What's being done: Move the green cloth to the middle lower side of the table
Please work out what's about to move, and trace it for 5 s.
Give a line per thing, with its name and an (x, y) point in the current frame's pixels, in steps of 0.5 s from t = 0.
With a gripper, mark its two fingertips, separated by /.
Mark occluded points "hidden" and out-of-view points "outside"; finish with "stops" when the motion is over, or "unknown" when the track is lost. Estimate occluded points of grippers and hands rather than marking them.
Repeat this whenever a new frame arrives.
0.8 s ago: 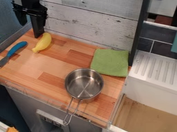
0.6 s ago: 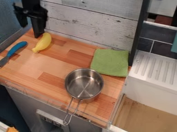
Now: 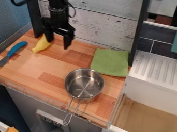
green cloth: (110, 63) (110, 63) (110, 63) (110, 63) (102, 60) (91, 57) (75, 54) (61, 60) (51, 66) (44, 72) (41, 74)
black robot gripper: (50, 42)/(66, 49) (77, 45)/(91, 53) (89, 51)/(102, 61) (101, 57)/(112, 68) (94, 57)/(105, 68) (81, 56)/(93, 65) (66, 53)/(78, 62) (52, 59)/(64, 67) (41, 65)/(54, 74) (34, 70)/(47, 79) (31, 66)/(46, 75)

